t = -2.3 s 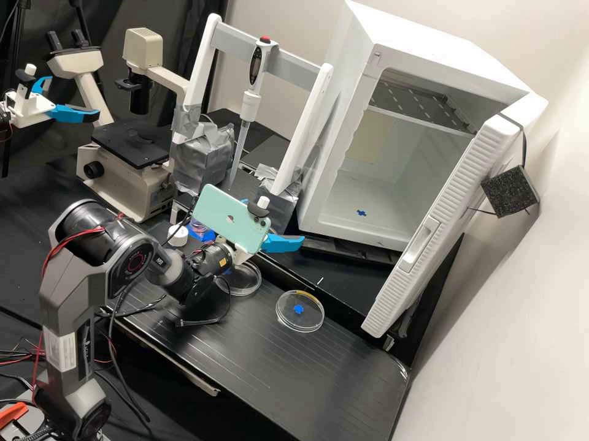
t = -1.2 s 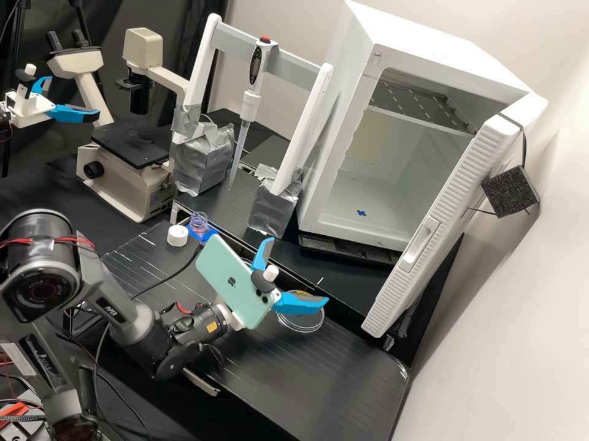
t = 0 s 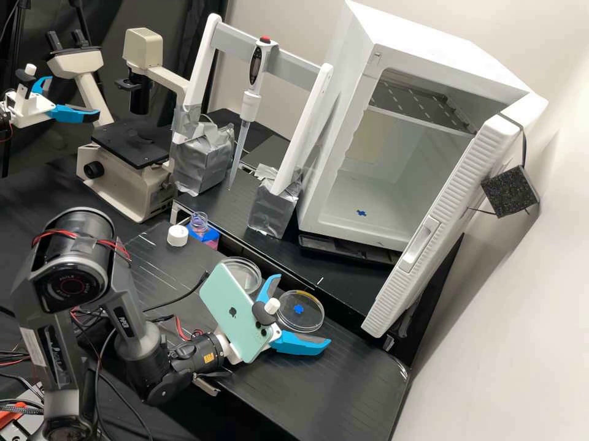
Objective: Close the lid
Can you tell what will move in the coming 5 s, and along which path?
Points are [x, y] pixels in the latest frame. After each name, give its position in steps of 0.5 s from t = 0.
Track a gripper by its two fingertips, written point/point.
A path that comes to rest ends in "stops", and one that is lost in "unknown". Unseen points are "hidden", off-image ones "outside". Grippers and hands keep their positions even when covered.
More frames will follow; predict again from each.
robot's right gripper: [318, 346]/[277, 287] [321, 350]/[281, 288] [324, 358]/[287, 292] [322, 357]/[285, 292] [318, 342]/[278, 279] [317, 346]/[277, 286] [319, 342]/[277, 287] [320, 342]/[277, 288] [318, 344]/[276, 290] [315, 332]/[288, 298] [316, 334]/[289, 300]

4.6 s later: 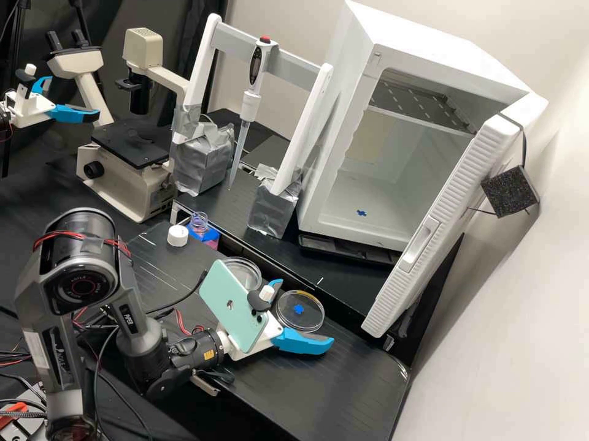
clear petri dish lid with blue mark: [300, 311] [304, 312] [307, 314] [307, 313] [291, 308] [265, 266] [236, 260] [230, 266] [234, 270] stops
robot's right gripper: [316, 333]/[289, 299] [316, 334]/[290, 300] [317, 334]/[290, 300] [317, 333]/[290, 298] [303, 327]/[276, 289] [280, 281]/[245, 251] [252, 266]/[212, 246] [248, 272]/[208, 253] [253, 281]/[215, 261] [260, 289]/[212, 262] [266, 294]/[207, 261]

